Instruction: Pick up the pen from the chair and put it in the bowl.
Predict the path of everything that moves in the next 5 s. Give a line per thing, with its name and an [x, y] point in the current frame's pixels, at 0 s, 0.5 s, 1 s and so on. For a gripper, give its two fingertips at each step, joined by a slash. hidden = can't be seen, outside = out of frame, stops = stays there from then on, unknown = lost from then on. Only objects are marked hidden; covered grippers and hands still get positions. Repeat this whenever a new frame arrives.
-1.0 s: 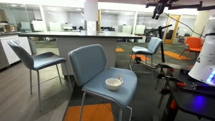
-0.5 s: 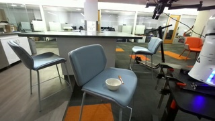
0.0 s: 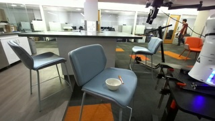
orange and white pen: [121, 80] [121, 80] [121, 80] [121, 80] [121, 80] [121, 80] [121, 80] [122, 78] [123, 76] [119, 76] [115, 77]
gripper: [147, 23]/[149, 24] [135, 41]/[133, 42] [130, 58]/[124, 58] [126, 68]/[119, 67] [125, 74]/[118, 74] [124, 77]/[117, 77] [123, 79]/[119, 79] [121, 79]/[120, 79] [121, 75]/[120, 75] [117, 70]/[116, 70] [114, 74]/[113, 74]

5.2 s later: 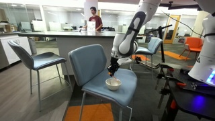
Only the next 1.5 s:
gripper: [112, 75]/[111, 76] [110, 77]/[109, 78] [112, 77]/[108, 79] [116, 74]/[110, 77]

